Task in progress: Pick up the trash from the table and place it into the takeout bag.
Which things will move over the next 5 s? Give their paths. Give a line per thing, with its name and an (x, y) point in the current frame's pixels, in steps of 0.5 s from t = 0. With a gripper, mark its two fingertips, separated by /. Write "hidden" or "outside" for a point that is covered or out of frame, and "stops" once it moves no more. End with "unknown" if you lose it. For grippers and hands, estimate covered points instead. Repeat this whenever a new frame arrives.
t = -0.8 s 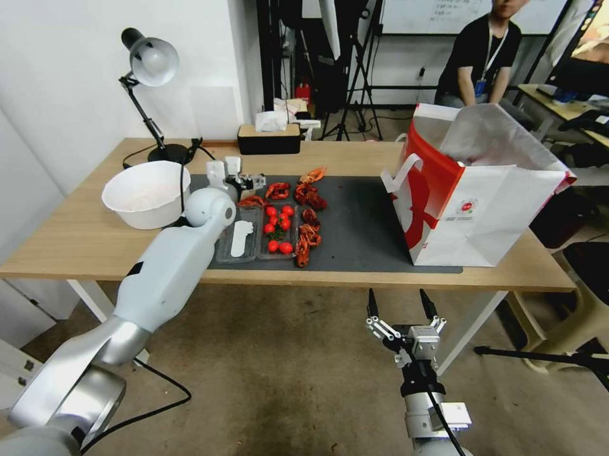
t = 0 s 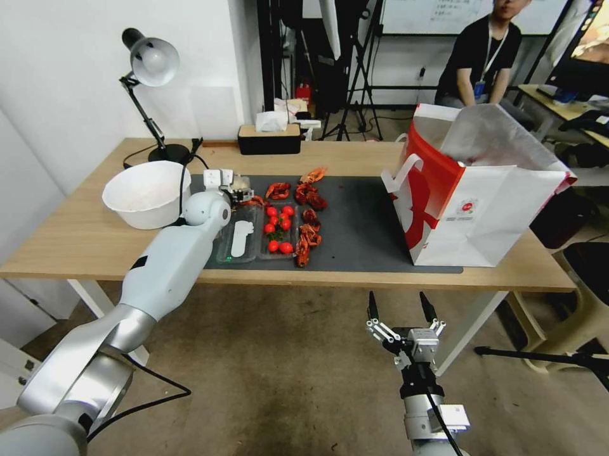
beige food in clear plastic bag: (240, 184) (236, 172) (366, 135) (464, 120) (465, 130) hidden hidden hidden hidden hidden hidden
robot's left gripper: (219, 189)/(250, 188) (231, 173)/(245, 173) (349, 102)/(352, 103) (473, 125)/(478, 127) (458, 133)/(478, 146) (438, 123)/(478, 149) (362, 136)/(398, 156) (324, 129)/(363, 148) (235, 195)/(275, 207) (171, 264)/(215, 269) (168, 277)/(213, 279)

